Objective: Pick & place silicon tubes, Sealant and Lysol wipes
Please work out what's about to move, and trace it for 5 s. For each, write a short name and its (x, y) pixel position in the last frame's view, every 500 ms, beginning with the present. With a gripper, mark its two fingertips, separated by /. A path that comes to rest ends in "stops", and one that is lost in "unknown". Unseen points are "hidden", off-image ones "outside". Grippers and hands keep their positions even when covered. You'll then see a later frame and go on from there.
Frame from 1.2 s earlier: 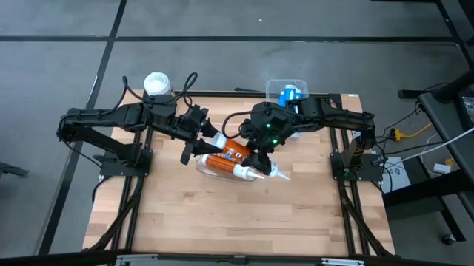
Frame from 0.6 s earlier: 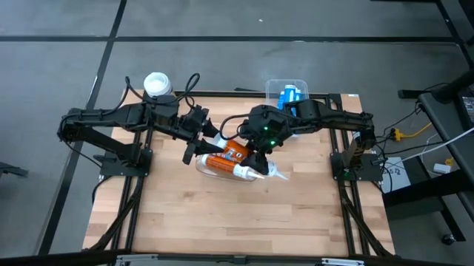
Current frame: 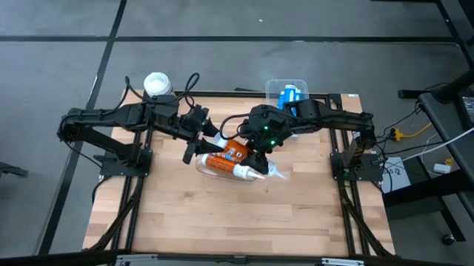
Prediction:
orange sealant tube with white nozzle: (246, 156) (245, 156) (244, 156) (241, 154) (238, 149) (235, 149) (233, 150) (234, 150) (237, 149) (240, 152) (240, 154)
robot's left gripper: (227, 138)/(224, 149) (227, 138)/(224, 149) (226, 139)/(223, 150) (226, 138)/(223, 149) (223, 135)/(222, 146) (219, 133)/(219, 143) (218, 134)/(218, 144) (221, 137)/(221, 147) (222, 132)/(222, 142) (229, 138)/(229, 148) (228, 141)/(229, 150)
robot's right gripper: (240, 164)/(242, 152) (240, 162)/(242, 150) (238, 167)/(241, 149) (249, 155)/(253, 137) (264, 141)/(268, 120) (267, 149)/(268, 125) stops

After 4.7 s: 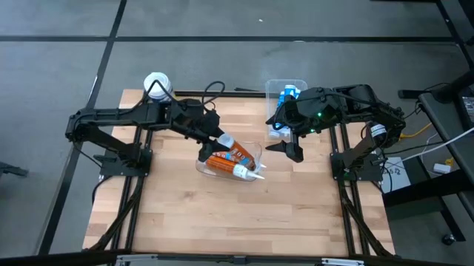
orange sealant tube with white nozzle: (241, 153) (240, 154) (237, 156) (233, 157) (236, 157) (235, 158) stops
robot's left gripper: (229, 139)/(229, 149) (227, 142)/(227, 151) (218, 146)/(219, 156) (210, 150)/(211, 160) (212, 153)/(213, 163) (211, 150)/(212, 162) (211, 151)/(212, 162) (221, 144)/(221, 156) (225, 146)/(225, 148) (231, 143)/(231, 143) (226, 138)/(226, 138)
robot's right gripper: (266, 149)/(266, 125) (266, 149)/(266, 125) (266, 149)/(266, 125) (265, 149)/(265, 124) (264, 148)/(264, 124) (264, 148)/(264, 124) (264, 148)/(263, 124) (264, 148)/(264, 124) (263, 144)/(264, 119) (261, 140)/(264, 116) (261, 134)/(262, 125)

